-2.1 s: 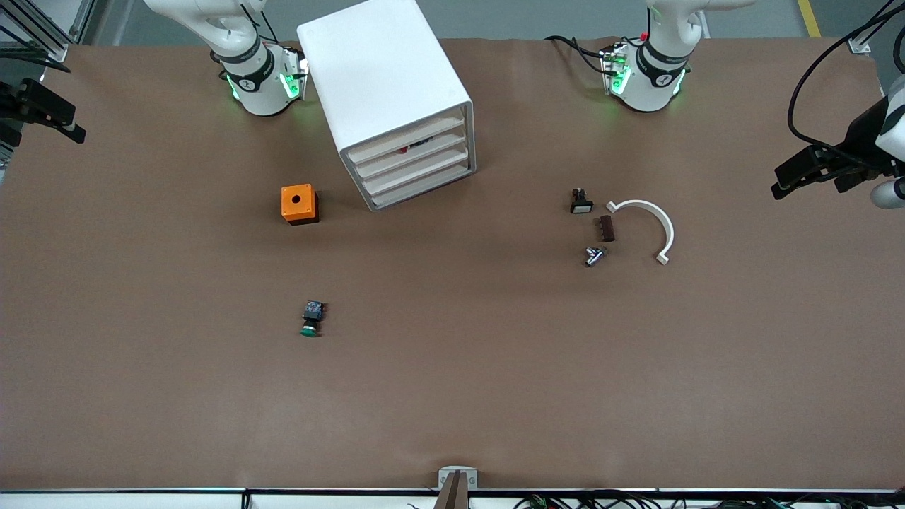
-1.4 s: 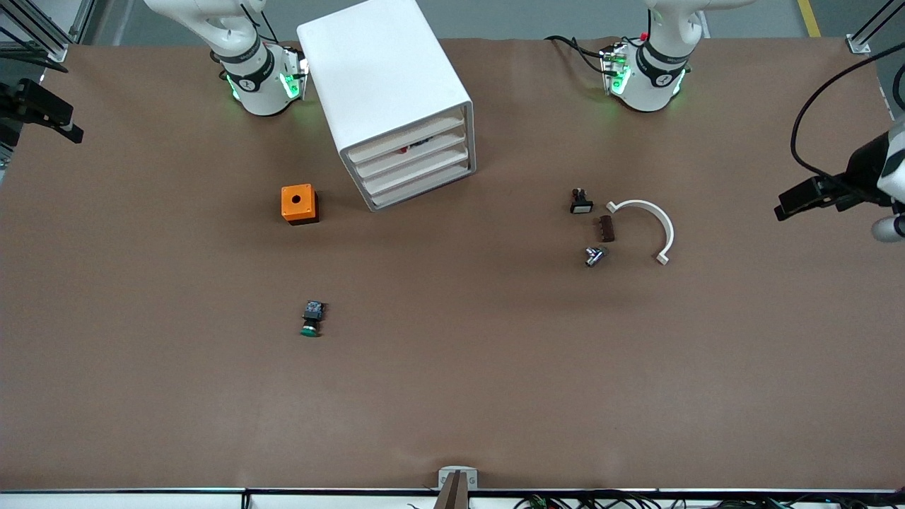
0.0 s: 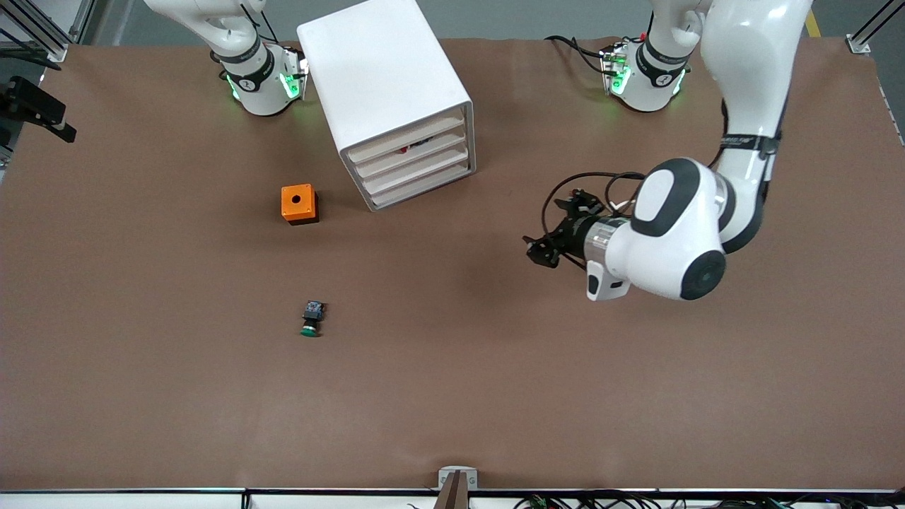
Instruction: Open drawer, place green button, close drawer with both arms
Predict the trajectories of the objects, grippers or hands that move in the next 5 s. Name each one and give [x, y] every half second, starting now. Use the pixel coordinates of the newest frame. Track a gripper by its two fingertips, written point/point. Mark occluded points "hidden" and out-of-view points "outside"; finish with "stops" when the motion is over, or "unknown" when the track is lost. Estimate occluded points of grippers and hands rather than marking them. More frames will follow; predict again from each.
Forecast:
green push button: [312, 318] [312, 318] [312, 318] [312, 318] [312, 318] [313, 318] [313, 319] [314, 320] [301, 313] [331, 269] [395, 226]
white drawer: [406, 150] [406, 150] [406, 150] [406, 150] [406, 150] [406, 151] [408, 154] [410, 158] [422, 179] [427, 190] [427, 191]
robot's left gripper: [524, 238]/[552, 203] [469, 224]/[480, 185] [456, 211]/[457, 184] [448, 194]/[447, 180] [435, 167]/[433, 157] [435, 157]/[434, 154] [434, 156]/[433, 153] [440, 167]/[439, 163] [454, 194]/[453, 191] [461, 208]/[460, 204] [467, 234]/[467, 212]
robot's right gripper: [10, 140]/[72, 137] [52, 181]/[106, 179] [104, 237]/[150, 238] [229, 283]/[268, 289] [282, 301]/[319, 307] [292, 306]/[327, 314] [299, 305]/[333, 313] [310, 307]/[328, 311] [302, 296]/[317, 301] [334, 252]/[348, 263] [413, 209]/[423, 222]

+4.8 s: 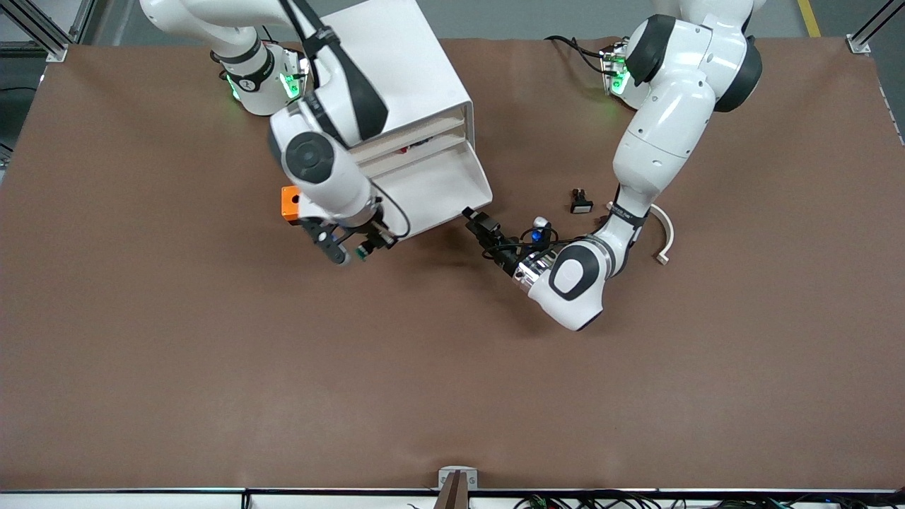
green push button: [368, 246] [424, 205] [439, 201] [440, 201] [440, 201] [440, 201] hidden hidden hidden hidden hidden
white drawer: [427, 191] [427, 191] [427, 191] [427, 191] [427, 191] [427, 191] [424, 186] [415, 168] [408, 154] stops
robot's left gripper: [466, 221]/[463, 210] [476, 249]/[486, 218] [491, 271]/[513, 236] [498, 305]/[525, 274] [479, 309]/[511, 286] [454, 280]/[487, 261] [427, 245]/[460, 230] [406, 212]/[439, 198] [399, 195]/[431, 179] [401, 192]/[431, 174] [417, 222]/[448, 203]
robot's right gripper: [379, 227]/[391, 240] [434, 192]/[442, 205] [448, 187]/[455, 201] [441, 181]/[461, 211] [363, 217]/[399, 239] [210, 234]/[258, 242] [92, 228]/[143, 227] [58, 211]/[111, 210] [62, 214]/[115, 212] [45, 213]/[101, 211] [41, 202]/[97, 200]

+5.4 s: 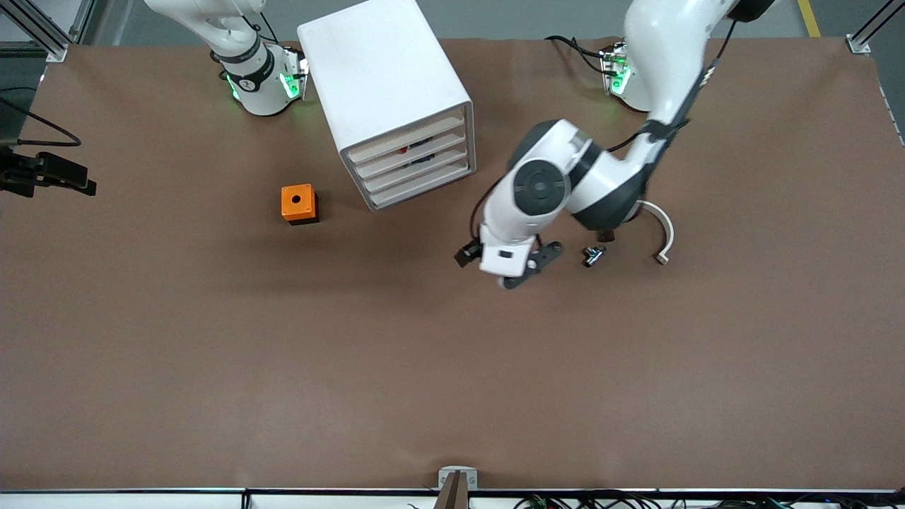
robot's left gripper: [466, 257]/[500, 233] [573, 242]/[615, 219] [665, 233]/[713, 217] [728, 218]/[780, 209] [731, 200]/[780, 193] [770, 213]/[822, 203] [784, 244]/[839, 234] [776, 229]/[831, 219] [778, 228]/[833, 218] [783, 226]/[839, 217] [786, 221]/[844, 213]
robot's right gripper: [35, 192]/[93, 190] [40, 188]/[98, 185] [30, 165]/[90, 162] [30, 151]/[89, 149] [26, 148]/[85, 146] stops

